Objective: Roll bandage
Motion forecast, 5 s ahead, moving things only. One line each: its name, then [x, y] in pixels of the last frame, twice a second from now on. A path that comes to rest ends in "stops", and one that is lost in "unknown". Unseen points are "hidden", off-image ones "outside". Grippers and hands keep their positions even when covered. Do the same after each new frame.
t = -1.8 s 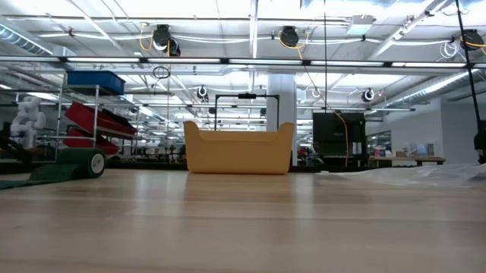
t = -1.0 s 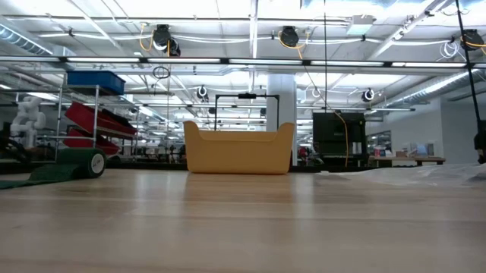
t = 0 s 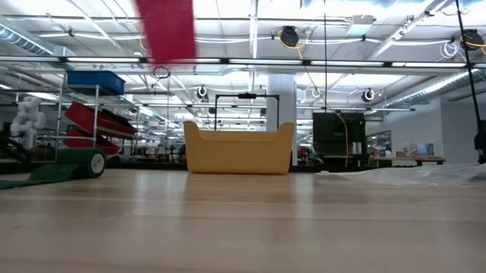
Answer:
red bandage: [168, 30] [165, 25] [162, 21] [158, 16] [154, 14] [156, 18] [173, 14] [171, 9] [178, 13] [169, 7] [197, 13]

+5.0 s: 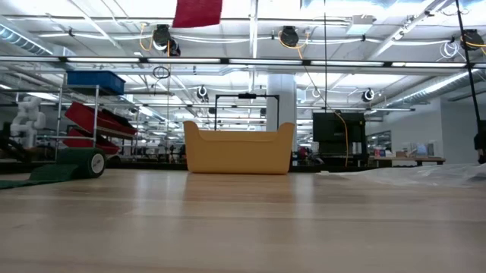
red bandage: [197, 13] hidden hidden hidden hidden hidden hidden hidden [150, 29] [143, 34] [111, 24]

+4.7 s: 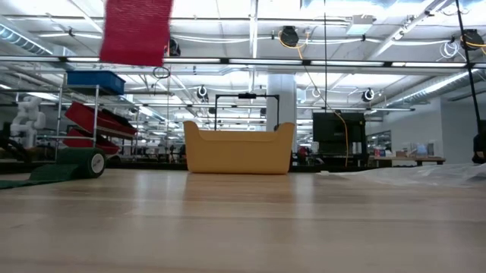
red bandage: [135, 32] [96, 18] [47, 11] [111, 6] [146, 14] [157, 28] [183, 29] [189, 37] [204, 39] [192, 38] [185, 38]

